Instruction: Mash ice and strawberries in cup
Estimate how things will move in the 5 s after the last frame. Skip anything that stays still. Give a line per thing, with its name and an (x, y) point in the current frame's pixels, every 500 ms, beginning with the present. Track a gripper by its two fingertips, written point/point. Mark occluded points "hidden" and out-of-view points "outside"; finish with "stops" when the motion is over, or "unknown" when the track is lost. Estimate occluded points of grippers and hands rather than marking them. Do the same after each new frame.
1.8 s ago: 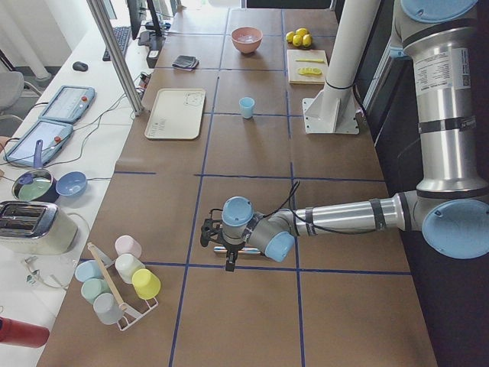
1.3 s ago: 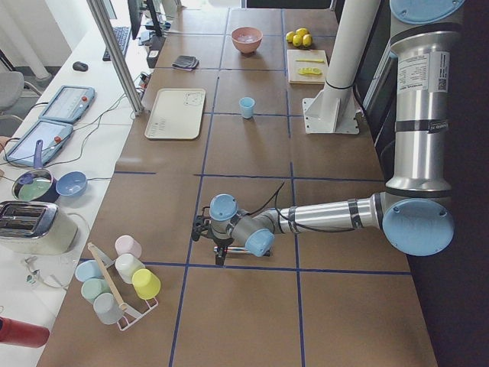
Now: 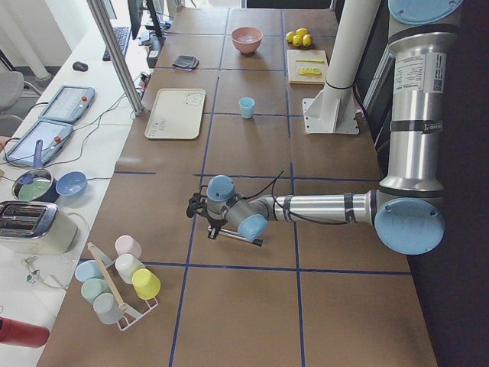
steel muddler with black tip: (235, 236) (207, 175) hidden hidden hidden (244, 74) (246, 81) (248, 88) (246, 85) (242, 78) (239, 80)
robot's left gripper: (216, 233)/(218, 227) (189, 164)/(195, 160) (203, 110)/(209, 108) (218, 63)/(224, 63) (236, 48)/(242, 48) (242, 58)/(248, 58) (245, 69)/(250, 68) (249, 73)/(254, 72) (248, 75)/(254, 74) (240, 68)/(245, 67) (233, 59)/(238, 57)

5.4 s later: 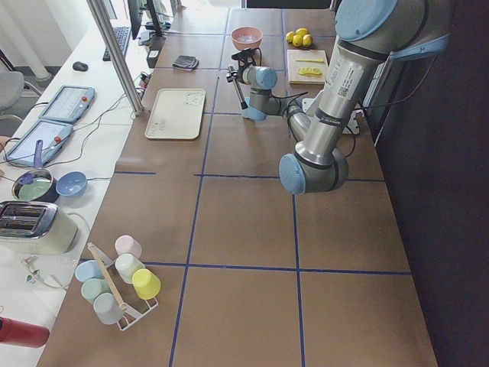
steel muddler with black tip: (238, 88) (241, 106) (244, 123) (246, 151) (246, 188) (246, 225) (245, 237) (244, 249) stops
robot's left gripper: (230, 73)/(235, 71) (231, 85)/(236, 83) (234, 110)/(239, 108) (222, 145)/(226, 142) (218, 196)/(221, 192) (225, 228)/(227, 223) (226, 246)/(227, 240) (224, 252)/(226, 243) (227, 244)/(230, 223) (215, 258)/(223, 234) (216, 276)/(223, 247)

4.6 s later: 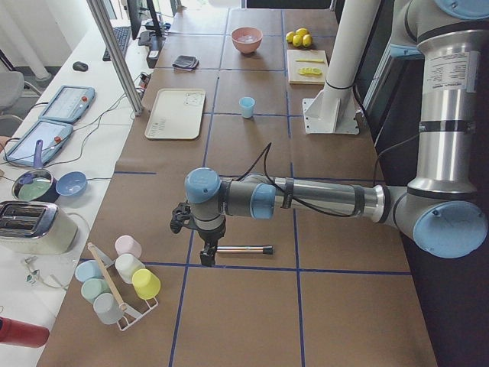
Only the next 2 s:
robot's left gripper: (213, 262)/(221, 237) (216, 276)/(223, 248) (214, 274)/(222, 246) (220, 277)/(227, 248) (224, 279)/(230, 250)

